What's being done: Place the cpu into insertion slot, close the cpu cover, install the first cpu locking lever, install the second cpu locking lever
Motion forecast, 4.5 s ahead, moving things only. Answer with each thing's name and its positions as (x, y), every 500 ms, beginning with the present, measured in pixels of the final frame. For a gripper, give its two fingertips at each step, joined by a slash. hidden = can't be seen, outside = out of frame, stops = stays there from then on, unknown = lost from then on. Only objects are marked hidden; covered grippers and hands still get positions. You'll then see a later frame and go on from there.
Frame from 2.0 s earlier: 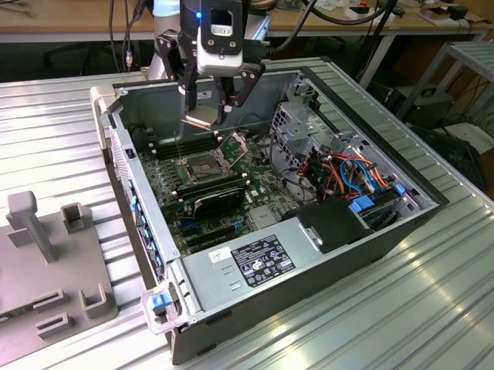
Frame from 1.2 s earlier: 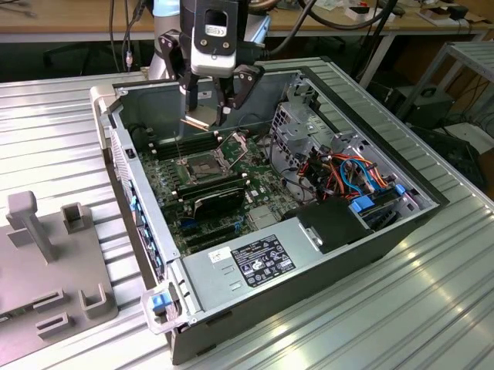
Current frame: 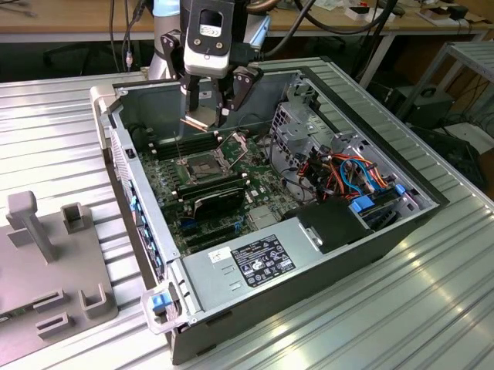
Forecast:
square silver CPU: (201, 118) (201, 118) (201, 118) (201, 118) (203, 121) (204, 124) (205, 126) (207, 127) stops
gripper: (218, 126)/(194, 113) (218, 126)/(194, 113) (218, 126)/(194, 113) (218, 127)/(194, 113) (218, 130)/(195, 116) (217, 134)/(196, 119) (220, 135)/(199, 121) (225, 134)/(205, 120) stops

